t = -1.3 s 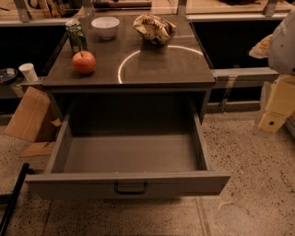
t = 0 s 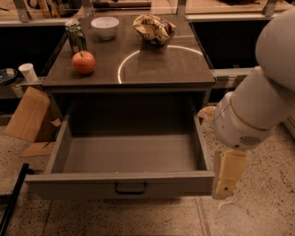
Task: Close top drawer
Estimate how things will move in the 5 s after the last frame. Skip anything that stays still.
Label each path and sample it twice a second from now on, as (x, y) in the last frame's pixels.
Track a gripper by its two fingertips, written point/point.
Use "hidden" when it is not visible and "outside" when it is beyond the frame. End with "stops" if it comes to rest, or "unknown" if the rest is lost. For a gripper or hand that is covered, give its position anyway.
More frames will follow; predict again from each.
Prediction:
gray top drawer: (130, 145) (130, 145) (130, 145) (130, 145) (130, 145) (130, 145) (130, 145) (130, 144) (130, 144) (130, 143) (130, 139)
robot gripper with yellow fingers: (199, 114)/(219, 196) (186, 147)/(198, 199) (183, 168)/(188, 193) (183, 184)/(186, 192) (183, 201)/(186, 208) (180, 202)/(184, 209) (175, 197)/(178, 203) (174, 195)/(178, 202) (174, 195)/(178, 201) (174, 190)/(181, 208) (171, 178)/(189, 227)

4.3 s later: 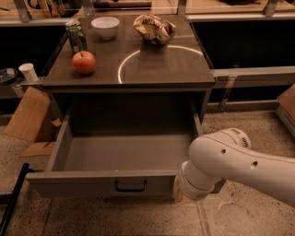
gray top drawer: (130, 144) (130, 140) (130, 135) (130, 128) (130, 125) (130, 122) (130, 120) (130, 118) (130, 117) (130, 114) (131, 108)
robot gripper with yellow fingers: (175, 195)/(178, 201) (172, 182)/(187, 220) (170, 170)/(190, 223) (169, 162)/(188, 214) (171, 161)/(178, 183) (171, 158)/(175, 167) (171, 155)/(174, 159) (172, 152)/(174, 156) (172, 148)/(174, 153) (172, 141)/(177, 159) (174, 127)/(182, 162)

